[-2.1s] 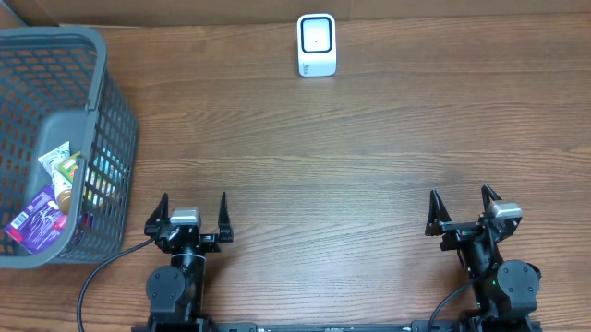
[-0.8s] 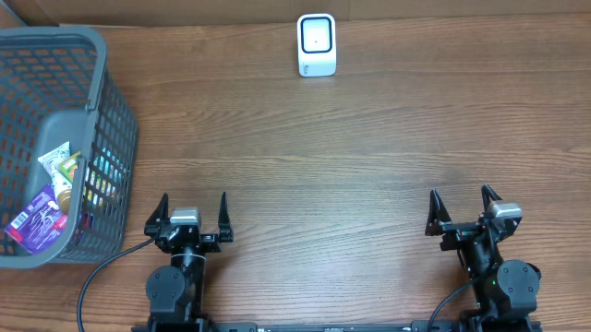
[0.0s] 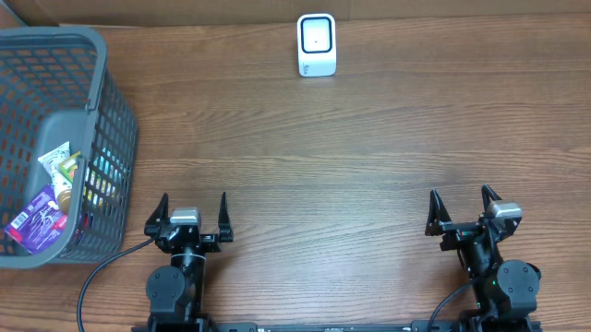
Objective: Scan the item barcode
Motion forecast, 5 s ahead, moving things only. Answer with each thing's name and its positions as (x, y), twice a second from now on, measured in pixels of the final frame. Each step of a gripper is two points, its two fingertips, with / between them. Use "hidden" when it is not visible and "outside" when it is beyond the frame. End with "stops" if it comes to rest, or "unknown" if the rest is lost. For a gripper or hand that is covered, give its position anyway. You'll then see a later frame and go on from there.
robot's left gripper: (169, 195)/(219, 194) (169, 195)/(219, 194) (170, 193)/(220, 192) (171, 191)/(221, 191) (167, 172)/(221, 175) (158, 138)/(216, 141) (150, 133)/(211, 135) (138, 120)/(202, 118) outside/(29, 128) outside/(18, 152) (21, 194)/(40, 165)
robot's right gripper: (434, 191)/(482, 186) (435, 190)/(483, 187) (435, 190)/(483, 187) (435, 190)/(484, 186) (442, 189)/(494, 182) (446, 184)/(500, 173) (435, 150)/(487, 140) (416, 140)/(461, 136) (415, 144)/(460, 141) (415, 146)/(460, 144) (413, 141)/(458, 140)

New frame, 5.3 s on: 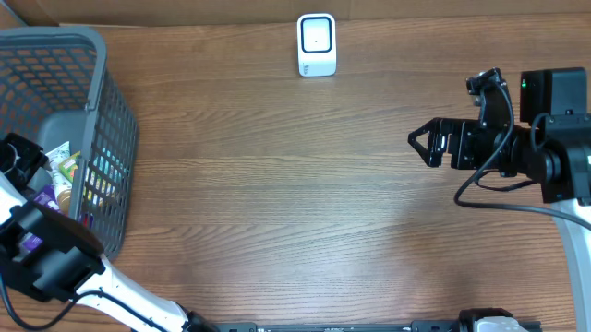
white tube with gold cap: (59, 176) (59, 176) (59, 176) (57, 169) (79, 113) (100, 57) (234, 103) (298, 148) (298, 166) (298, 173) (298, 172)
robot's left gripper: (37, 189)/(49, 173) (56, 189)/(66, 178) (72, 191)/(73, 190) (58, 180)/(59, 179) (24, 131)/(24, 130) (122, 77)/(122, 77) (277, 122)/(277, 122) (293, 151)/(294, 151) (290, 176)/(302, 176) (277, 131)/(296, 130) (145, 81)/(170, 69)

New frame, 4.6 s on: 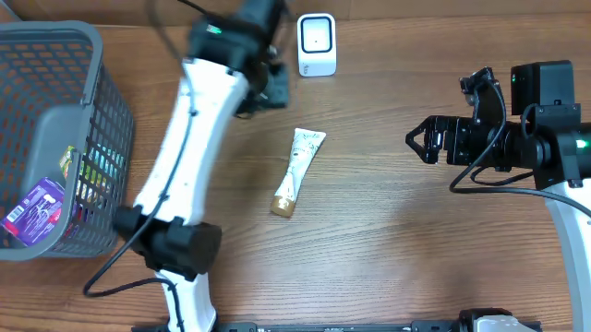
green snack pouch: (83, 173) (83, 173) (83, 173) (83, 173) (83, 173) (83, 173) (83, 173) (71, 163) (33, 122) (73, 89) (206, 106)
robot's left gripper: (254, 104)/(274, 101) (86, 101)/(114, 83) (2, 190)/(22, 157) (41, 178)/(65, 148) (72, 179)/(97, 154) (67, 187)/(95, 159) (83, 195)/(103, 176) (95, 187)/(99, 183) (36, 134)/(40, 130) (70, 90)/(75, 87) (218, 130)/(222, 129)

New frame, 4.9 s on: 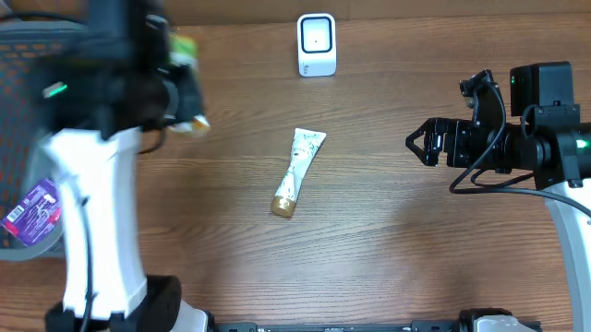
green snack pouch: (187, 86) (260, 163) (263, 169) stops
robot's left gripper: (192, 112)/(197, 111) (254, 167)/(260, 166) (253, 178)/(271, 176) (222, 112)/(253, 107) (56, 103)/(97, 73) outside/(24, 134) (58, 175)/(86, 149) (81, 183)/(107, 163) (78, 181)/(109, 160) (84, 175)/(115, 161) (103, 169)/(103, 169)

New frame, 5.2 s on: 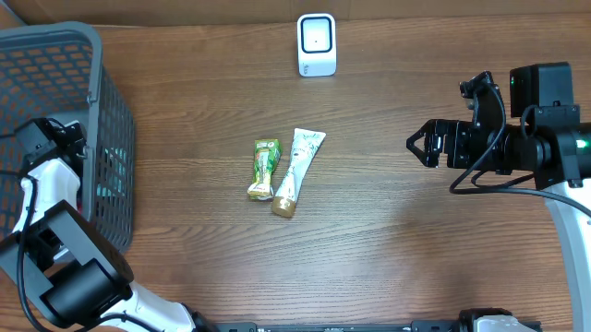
teal packet: (107, 172) (107, 172) (107, 172) (109, 172) (111, 172) (112, 172) (112, 172) (79, 143) (41, 91) (95, 73) (199, 111)
robot's left gripper: (103, 170)/(103, 170) (66, 140)/(66, 140) (74, 166)/(105, 151) (92, 180)/(124, 163) (104, 178)/(124, 168) (99, 182)/(130, 167) (111, 175)/(115, 173) (91, 158)/(95, 155) (29, 86)/(34, 83) (106, 70)/(112, 68) (207, 111)/(213, 111)

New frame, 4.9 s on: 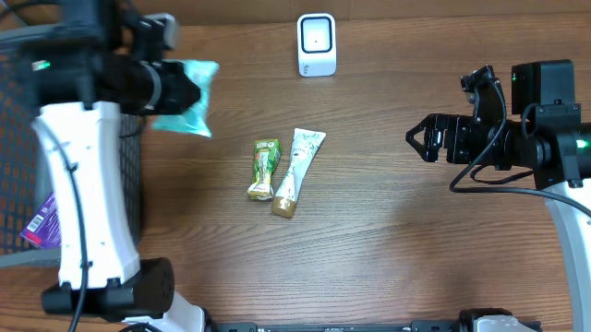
teal packet: (186, 98) (228, 153) (235, 180) (235, 189) stops
purple package: (57, 218) (57, 218) (57, 218) (57, 218) (57, 218) (57, 218) (57, 218) (57, 218) (59, 217) (71, 210) (87, 201)
robot's left gripper: (190, 98)/(196, 98) (227, 153)/(232, 153) (225, 180)/(245, 178) (203, 107)/(230, 106) (115, 105)/(149, 98) outside/(29, 148) (38, 207)/(71, 171) (75, 226)/(103, 195) (88, 218)/(91, 216) (84, 215)/(85, 214) (23, 165)/(23, 165)

